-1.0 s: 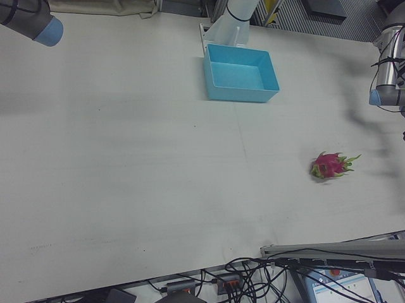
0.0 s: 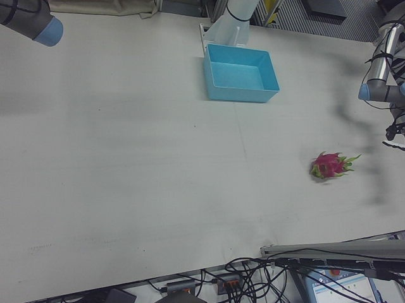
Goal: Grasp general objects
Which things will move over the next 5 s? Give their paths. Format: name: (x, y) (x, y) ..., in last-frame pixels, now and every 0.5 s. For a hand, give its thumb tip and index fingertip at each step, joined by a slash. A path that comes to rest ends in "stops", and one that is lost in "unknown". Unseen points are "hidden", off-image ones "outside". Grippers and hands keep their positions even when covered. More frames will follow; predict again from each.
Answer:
pink dragon fruit: (331, 165) (331, 165) (331, 165) (331, 165) (330, 165) (328, 163) (326, 162) (323, 158) (316, 150) (299, 135) (288, 114)
white five-fingered robot hand: (383, 143)/(404, 176) (375, 139)/(400, 171) (367, 136)/(395, 165) (349, 139)/(374, 169) (330, 145)/(347, 176) (324, 147)/(337, 177) (318, 150)/(326, 179) (316, 145)/(321, 174) (311, 136)/(311, 165) (299, 122)/(289, 149) (291, 102)/(276, 126)

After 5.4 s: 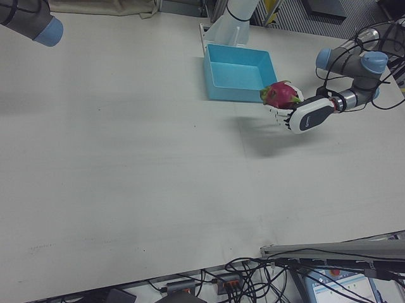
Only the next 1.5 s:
pink dragon fruit: (280, 95) (262, 76) (249, 62) (245, 56)
white five-fingered robot hand: (285, 85)/(266, 106) (269, 68)/(247, 83) (261, 54)/(235, 67) (264, 45)/(230, 59)

